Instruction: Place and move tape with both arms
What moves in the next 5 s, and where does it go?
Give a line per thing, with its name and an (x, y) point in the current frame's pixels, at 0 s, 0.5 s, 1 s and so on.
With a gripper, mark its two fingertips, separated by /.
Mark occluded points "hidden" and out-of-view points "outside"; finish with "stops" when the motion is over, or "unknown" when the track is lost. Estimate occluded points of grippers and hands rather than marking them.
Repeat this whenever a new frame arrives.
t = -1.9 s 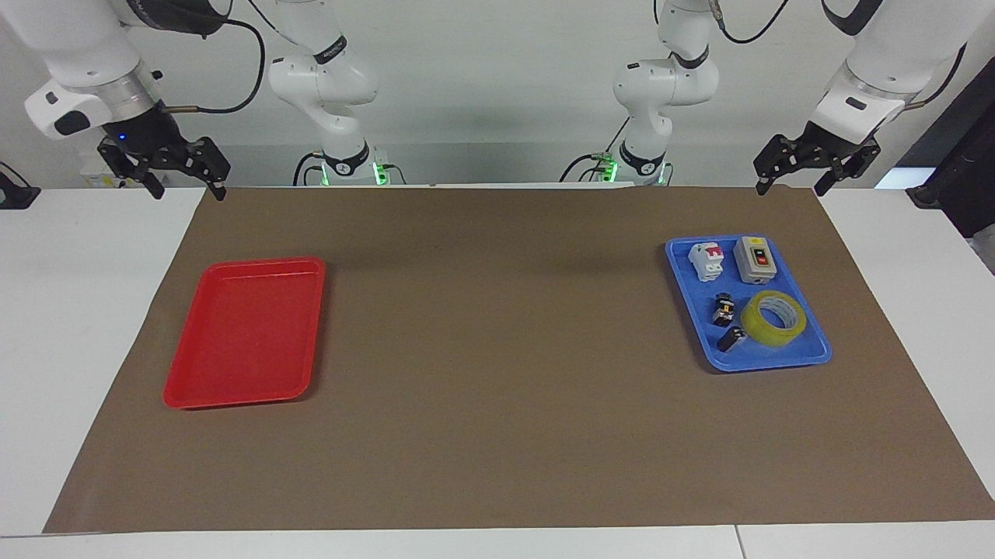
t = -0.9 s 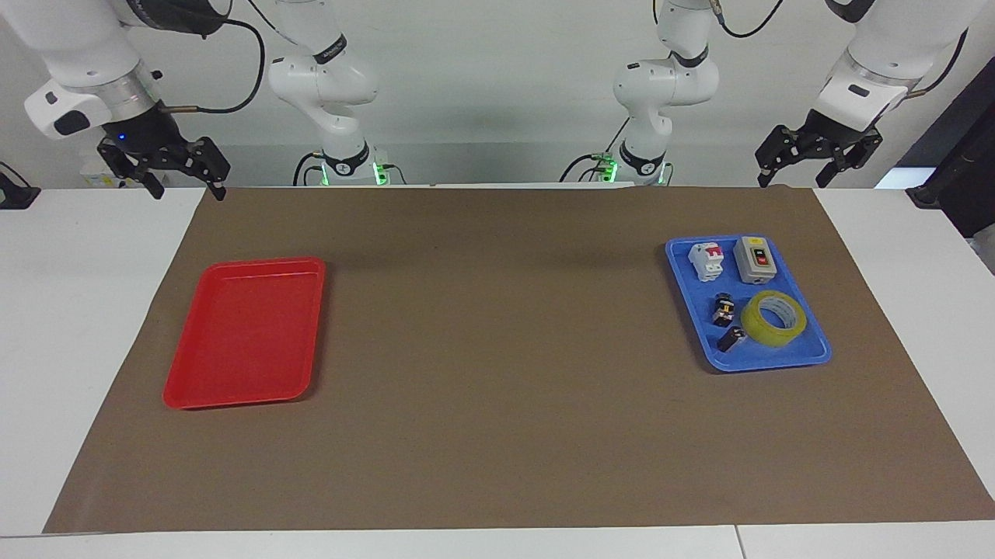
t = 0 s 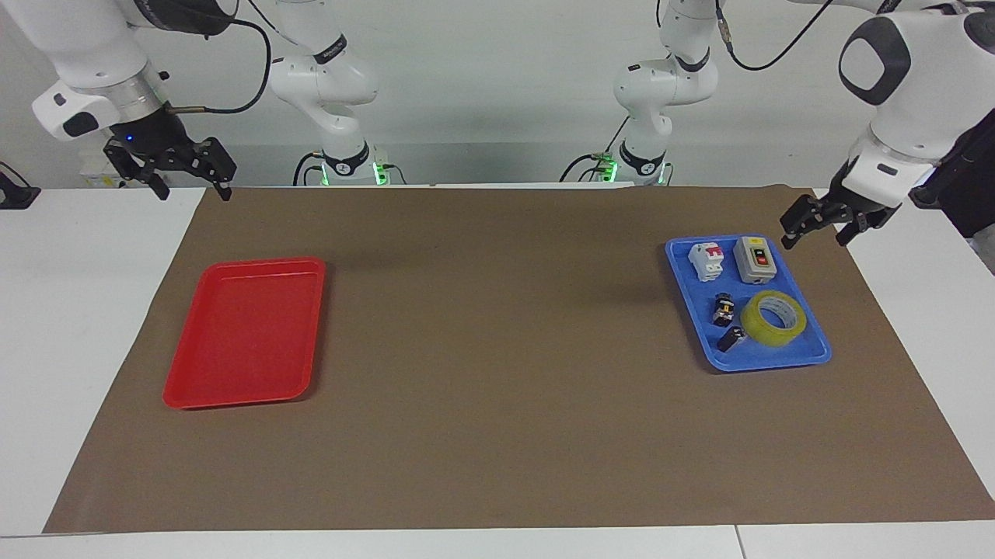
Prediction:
yellow tape roll: (773, 318) (773, 318) (773, 318) (773, 318) (771, 318) (787, 308) (757, 301) (642, 309) (557, 315) (525, 317) (525, 317)
robot's left gripper: (788, 240)/(839, 237) (807, 304)/(847, 295) (786, 312)/(822, 302) (773, 313)/(804, 302) (770, 312)/(786, 306) (794, 304)/(801, 301) (793, 293)/(801, 290) (655, 309)/(665, 307) (554, 318)/(563, 316) (538, 321)/(554, 319) (580, 299)/(622, 292)
robot's right gripper: (167, 195)/(225, 196) (172, 196)/(230, 197) (173, 197)/(231, 198) (173, 197)/(231, 198) (173, 197)/(231, 198) (175, 197)/(233, 198) (175, 197)/(233, 198) (175, 197)/(233, 198) (175, 197)/(233, 198) (175, 198)/(233, 198) (230, 206)/(289, 205)

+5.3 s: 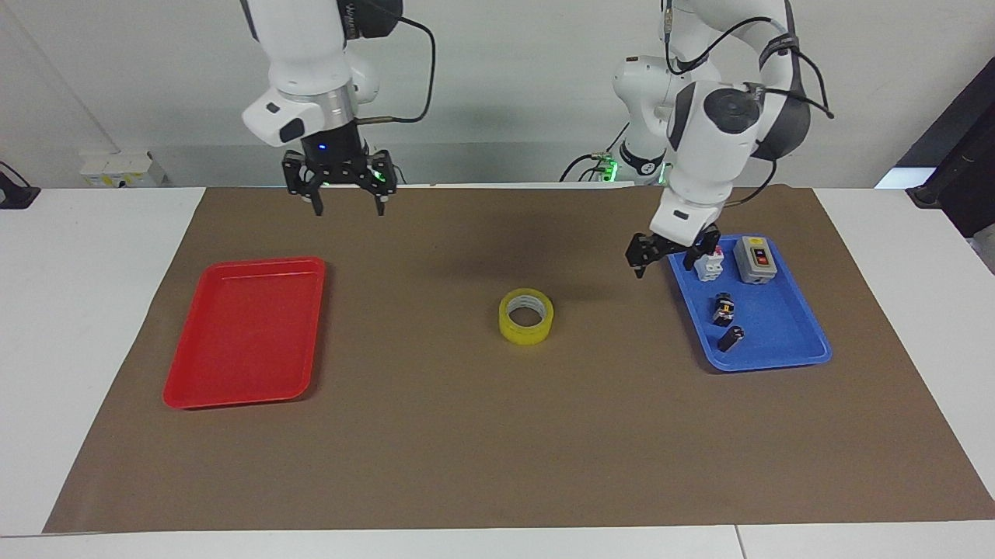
yellow tape roll: (525, 317) (525, 317) (525, 317) (525, 317) (525, 317) (514, 320) (469, 317) (331, 299) (255, 309) (256, 315) (253, 320)
robot's left gripper: (639, 276)/(683, 269) (751, 235)/(797, 230) (779, 206)/(828, 202) (765, 209)/(815, 206) stops
robot's right gripper: (320, 212)/(377, 212) (436, 279)/(484, 278) (469, 301)/(512, 301) (480, 308)/(521, 306) (491, 314)/(516, 312) (497, 319)/(506, 318) (456, 320)/(467, 320) (291, 295)/(303, 294) (222, 316)/(233, 314) (228, 321)/(238, 319) (218, 326)/(238, 323)

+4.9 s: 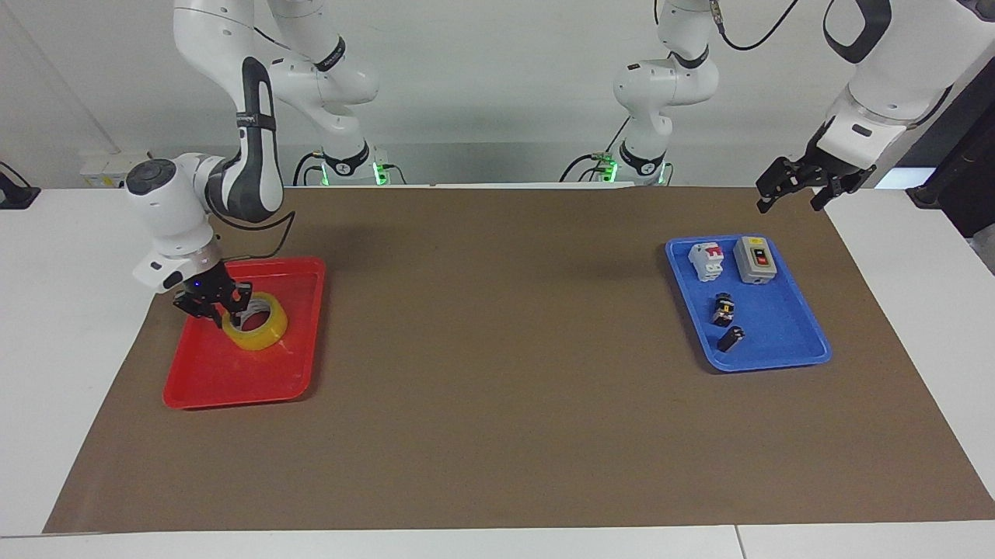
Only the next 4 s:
robot's right gripper: (221, 325)/(237, 323) (197, 294)/(246, 287) (174, 201)/(227, 200) (162, 189)/(220, 189) (144, 189)/(202, 191) (140, 190)/(199, 192) (132, 183)/(192, 186) (134, 191)/(193, 193) (145, 203)/(202, 205)

